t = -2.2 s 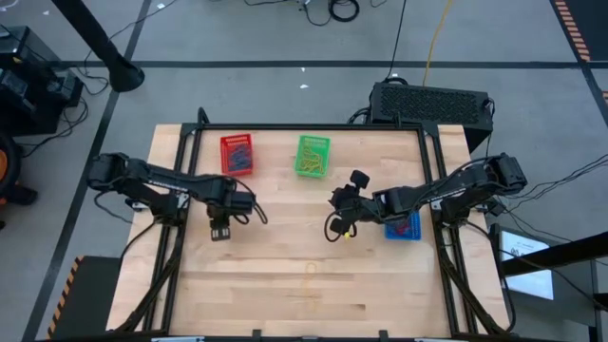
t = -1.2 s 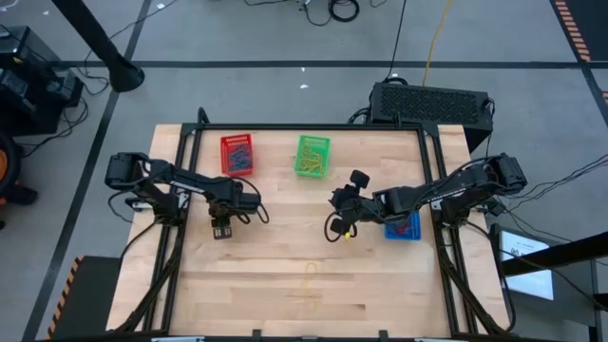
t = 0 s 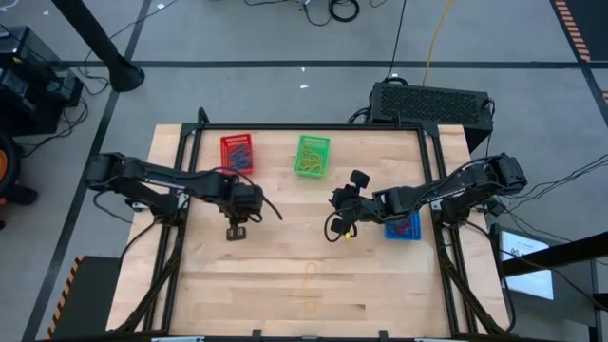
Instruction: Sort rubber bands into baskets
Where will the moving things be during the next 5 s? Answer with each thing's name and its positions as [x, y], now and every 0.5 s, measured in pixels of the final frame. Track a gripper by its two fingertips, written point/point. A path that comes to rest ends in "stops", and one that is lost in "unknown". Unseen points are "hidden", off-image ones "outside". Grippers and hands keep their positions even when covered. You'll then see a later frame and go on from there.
yellow rubber band: hidden hidden hidden [295, 153] [305, 151] [311, 151] stops
robot's left gripper: [245, 220]/[245, 220] [269, 216]/[269, 216] [288, 181]/[288, 181] [293, 145]/[293, 145] [302, 145]/[302, 145] [306, 143]/[306, 143] [302, 149]/[304, 152] [289, 193]/[289, 197] [294, 249]/[293, 255] [309, 275]/[305, 280] [311, 268]/[307, 272]
robot's right gripper: [330, 199]/[333, 193] [330, 199]/[333, 193] [330, 199]/[333, 193] [330, 198]/[333, 191] [333, 182]/[337, 175] [333, 179]/[337, 173] [334, 180]/[338, 173] [328, 201]/[330, 194] [332, 242]/[332, 234] [333, 247]/[332, 239] [333, 247]/[333, 239]

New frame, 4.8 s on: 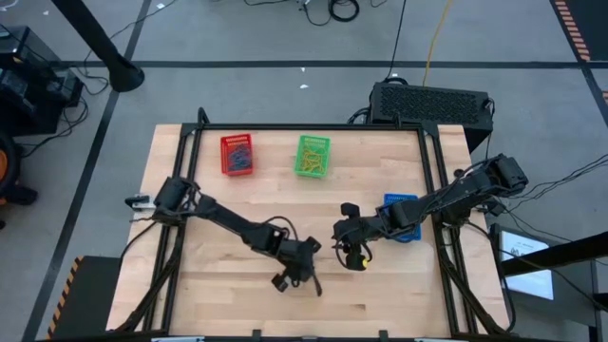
robot's left gripper: [311, 273]/[308, 277] [308, 267]/[304, 271] [305, 269]/[304, 270] [304, 262]/[304, 262] [300, 220]/[300, 220] [305, 162]/[305, 162] [310, 138]/[310, 138] [311, 144]/[311, 147] [284, 159]/[285, 166] [250, 186]/[251, 192] [268, 206]/[267, 212]
robot's right gripper: [332, 247]/[332, 239] [333, 247]/[333, 239] [333, 246]/[333, 239] [335, 246]/[334, 238] [330, 242]/[330, 234] [326, 212]/[328, 204] [327, 197]/[330, 190] [327, 197]/[330, 190] [333, 198]/[335, 191] [337, 211]/[339, 204] [346, 210]/[348, 202]

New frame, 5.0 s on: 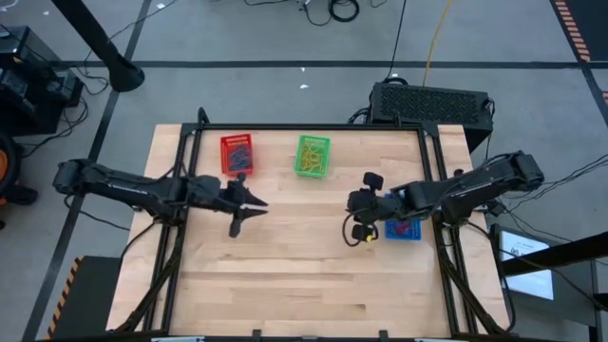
robot's left gripper: [268, 206]/[267, 212] [263, 203]/[263, 209] [249, 186]/[249, 193] [245, 189]/[246, 195] stops
robot's right gripper: [346, 210]/[348, 202] [365, 204]/[367, 197] [376, 208]/[377, 204] stops

